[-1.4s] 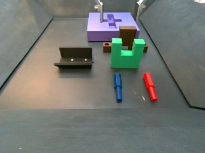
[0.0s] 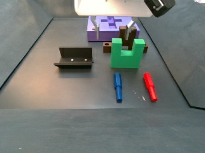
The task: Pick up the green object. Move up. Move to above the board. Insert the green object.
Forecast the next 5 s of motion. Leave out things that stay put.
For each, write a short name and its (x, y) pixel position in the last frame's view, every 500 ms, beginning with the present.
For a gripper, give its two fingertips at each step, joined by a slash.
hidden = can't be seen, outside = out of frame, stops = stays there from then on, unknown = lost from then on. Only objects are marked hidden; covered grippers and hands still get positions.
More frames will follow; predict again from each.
green U-shaped block: (127, 54) (127, 54) (127, 54) (127, 54) (126, 54) (125, 53) (125, 52) (125, 50) (128, 33) (133, 4) hidden
gripper: (98, 38)/(124, 38) (99, 44)/(124, 44) (100, 49)/(124, 50) (100, 50)/(124, 51) (105, 51)/(120, 51) (108, 52)/(119, 52) (108, 51)/(119, 51) (107, 49)/(118, 50) (108, 36)/(120, 36) outside outside

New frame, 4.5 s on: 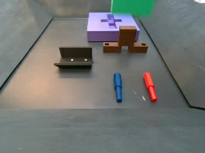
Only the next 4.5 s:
green U-shaped block: (133, 4) hidden hidden hidden hidden (109, 4) (109, 8) (111, 10) (113, 11) (113, 15)
gripper: outside outside outside outside outside outside (96, 3)/(104, 3) (99, 6)/(106, 6) (101, 6)/(109, 7) (101, 10)/(108, 11)

